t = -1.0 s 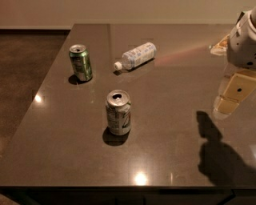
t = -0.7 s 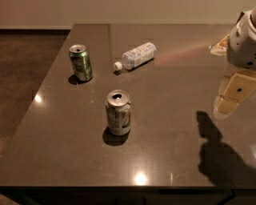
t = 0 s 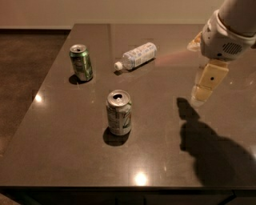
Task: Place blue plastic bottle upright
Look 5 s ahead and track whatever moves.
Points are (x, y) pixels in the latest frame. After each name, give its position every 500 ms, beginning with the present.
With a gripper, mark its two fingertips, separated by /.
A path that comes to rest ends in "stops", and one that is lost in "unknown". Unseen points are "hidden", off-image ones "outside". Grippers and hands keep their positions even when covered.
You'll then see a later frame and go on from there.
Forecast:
clear plastic bottle with blue and white label: (137, 56) (137, 56) (137, 56) (137, 56) (137, 56) (137, 56) (136, 55) (136, 53) (139, 51) stops
robot gripper with tan fingers: (195, 103)/(189, 48) (174, 87)/(163, 40) (160, 75)/(144, 32) (149, 70)/(128, 33) (138, 66)/(113, 34) (135, 69)/(111, 42) (129, 67)/(114, 50) (126, 63)/(118, 52) (128, 58)/(122, 44) (128, 54)/(124, 41) (126, 49)/(123, 38)

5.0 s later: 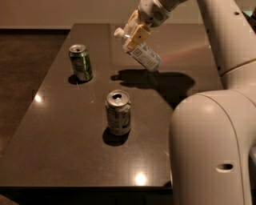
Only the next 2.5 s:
clear plastic bottle with blue and white label: (140, 52) (141, 48) (143, 47) (143, 48) (142, 51) (141, 55)
robot gripper with tan fingers: (126, 49)/(123, 38) (129, 43)/(128, 31) (132, 38)/(132, 27) (135, 36)/(136, 26) (135, 39)/(138, 28) (135, 41)/(139, 30)

